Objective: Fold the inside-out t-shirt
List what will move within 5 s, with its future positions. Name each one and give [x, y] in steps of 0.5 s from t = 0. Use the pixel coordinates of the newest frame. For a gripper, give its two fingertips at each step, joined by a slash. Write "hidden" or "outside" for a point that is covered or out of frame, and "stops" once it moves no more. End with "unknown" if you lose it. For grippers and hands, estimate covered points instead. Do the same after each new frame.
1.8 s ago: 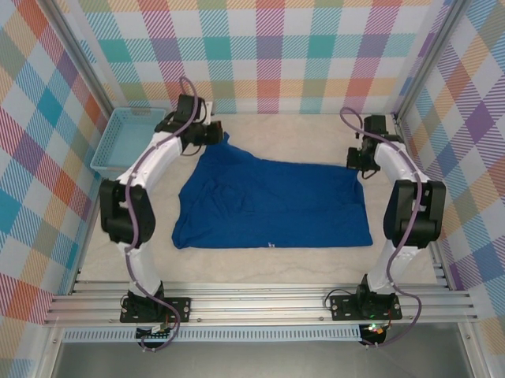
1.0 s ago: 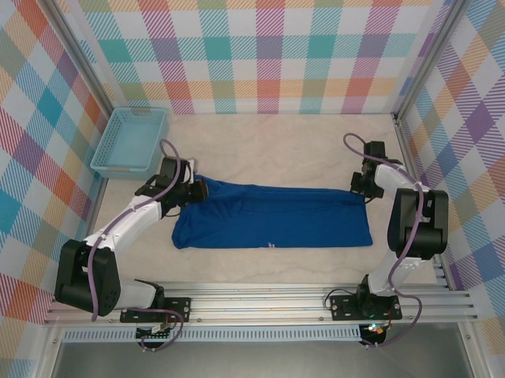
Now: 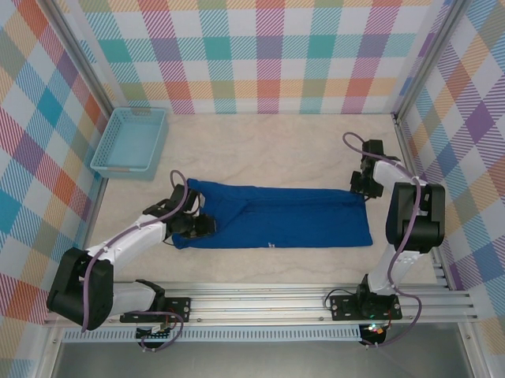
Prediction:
robot's left gripper: [206, 230]/[212, 228] [213, 201]/[228, 200] [229, 198]/[234, 199] [228, 199]/[232, 199] [233, 205]/[234, 205] [249, 238]/[257, 241] [215, 205]/[229, 204] [197, 190]/[210, 186] [197, 189]/[210, 185] [196, 186]/[211, 181] [196, 195]/[209, 190]
robot's right gripper: [357, 190]/[367, 193] [337, 175]/[349, 178] [335, 177]/[347, 180] [334, 179]/[345, 181] [334, 179]/[345, 181] [335, 176]/[346, 179] [300, 186]/[312, 187] [314, 192]/[325, 194] [330, 203]/[342, 206] [341, 194]/[352, 198] [359, 201]/[368, 205]

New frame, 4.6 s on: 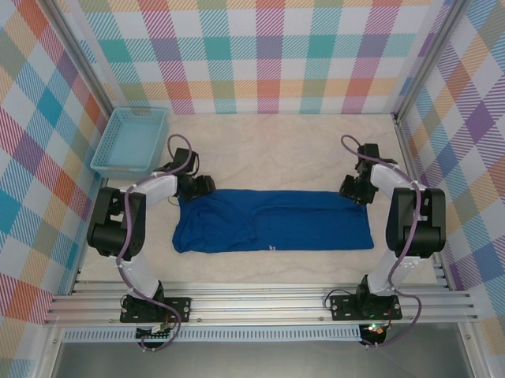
robot's left gripper: [196, 194]/[210, 189] [196, 194]/[210, 189] [196, 195]/[210, 189] [196, 193]/[210, 188] [197, 192]/[211, 187] [197, 192]/[211, 187] [197, 192]/[211, 187] [197, 192]/[211, 187] [197, 192]/[211, 186] [191, 198]/[209, 191] [185, 226]/[204, 220]
robot's right gripper: [344, 196]/[355, 200] [360, 200]/[369, 205] [360, 211]/[365, 214] [373, 213]/[378, 215] [359, 209]/[367, 212] [373, 209]/[374, 209] [367, 206]/[373, 209] [370, 217]/[372, 218] [352, 206]/[357, 209] [336, 222]/[342, 226] [335, 210]/[342, 214]

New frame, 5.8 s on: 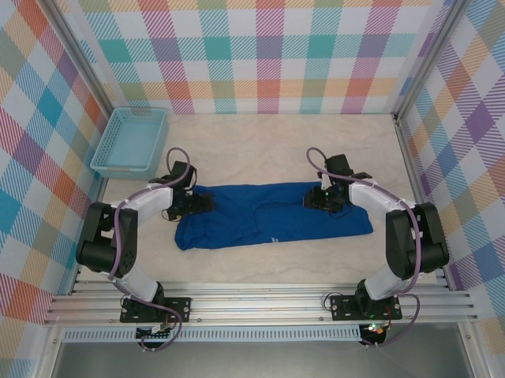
blue t-shirt: [271, 213] [270, 213] [267, 213] [260, 212] [237, 209] [243, 209] [252, 210] [254, 210] [257, 209] [260, 206] [263, 204]
robot's left gripper: [183, 214]/[208, 208] [188, 215]/[206, 212] [201, 210]/[204, 209] [192, 210]/[192, 210] [159, 191]/[160, 191] [245, 182]/[245, 182] [279, 203]/[291, 199] [276, 197]/[293, 194] [214, 207]/[232, 204] [206, 216]/[224, 213] [208, 222]/[226, 220]
robot's right gripper: [307, 204]/[318, 207] [306, 203]/[317, 206] [306, 204]/[317, 206] [308, 197]/[319, 199] [308, 194]/[319, 196] [305, 195]/[317, 197] [311, 201]/[324, 203] [313, 201]/[327, 204] [290, 177]/[302, 179] [290, 169]/[291, 169] [286, 167]/[292, 168]

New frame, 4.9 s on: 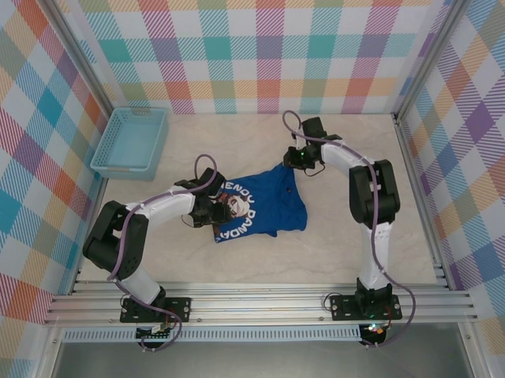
blue t-shirt: [262, 204] [266, 206] [267, 207] [269, 209] [272, 212] [273, 213] [273, 213] [272, 213] [275, 201] [273, 158] [270, 170]
robot's left gripper: [207, 222]/[224, 219] [233, 238]/[250, 238] [228, 193]/[244, 191] [245, 232]/[262, 235] [228, 182]/[246, 180] [242, 181]/[257, 179] [244, 182]/[254, 180] [247, 181]/[251, 181] [252, 170]/[252, 170] [247, 130]/[247, 130] [241, 139]/[242, 139]
robot's right gripper: [286, 164]/[289, 164] [298, 182]/[311, 183] [288, 200]/[300, 204] [277, 174]/[290, 175] [299, 175]/[316, 178] [296, 182]/[312, 185] [295, 184]/[309, 187] [285, 183]/[293, 185] [283, 166]/[284, 166] [284, 133]/[284, 133] [286, 143]/[287, 143]

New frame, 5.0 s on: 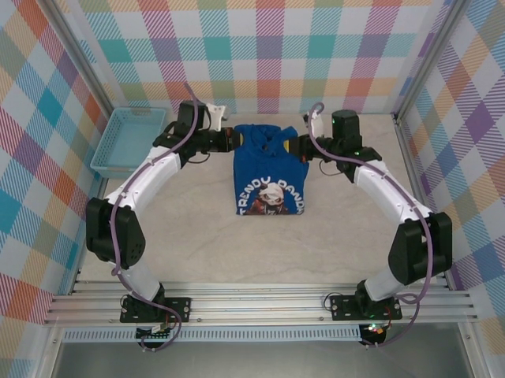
blue t-shirt: [270, 170] [272, 182] [273, 193] [274, 192] [276, 195] [275, 195] [275, 196] [274, 201] [274, 202] [269, 202] [269, 202]
robot's left gripper: [241, 139]/[242, 139] [243, 117]/[244, 117] [249, 193]/[249, 193] [253, 179]/[253, 179] [248, 187]/[249, 187] [232, 185]/[243, 184] [254, 191]/[266, 191] [247, 206]/[259, 207] [260, 183]/[272, 183] [247, 191]/[261, 191] [239, 206]/[253, 207]
robot's right gripper: [286, 143]/[287, 143] [278, 118]/[278, 118] [285, 185]/[285, 185] [288, 175]/[288, 175] [294, 184]/[296, 184] [299, 179]/[310, 181] [284, 185]/[294, 188] [291, 200]/[301, 204] [286, 177]/[293, 180] [297, 179]/[305, 184] [289, 197]/[303, 204]

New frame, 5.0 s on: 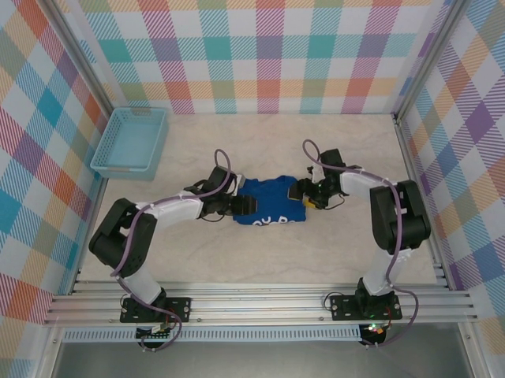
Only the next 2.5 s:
blue t-shirt: [269, 202] [284, 181] [300, 162] [327, 147] [338, 142] [338, 142]
robot's left gripper: [239, 207]/[253, 207] [236, 207]/[250, 207] [201, 190]/[219, 188] [197, 195]/[216, 193] [163, 189]/[191, 182] [154, 197]/[181, 192]
robot's right gripper: [289, 198]/[303, 204] [285, 200]/[288, 202] [329, 151]/[331, 152] [354, 133]/[368, 131] [343, 158]/[369, 161] [339, 191]/[365, 196]

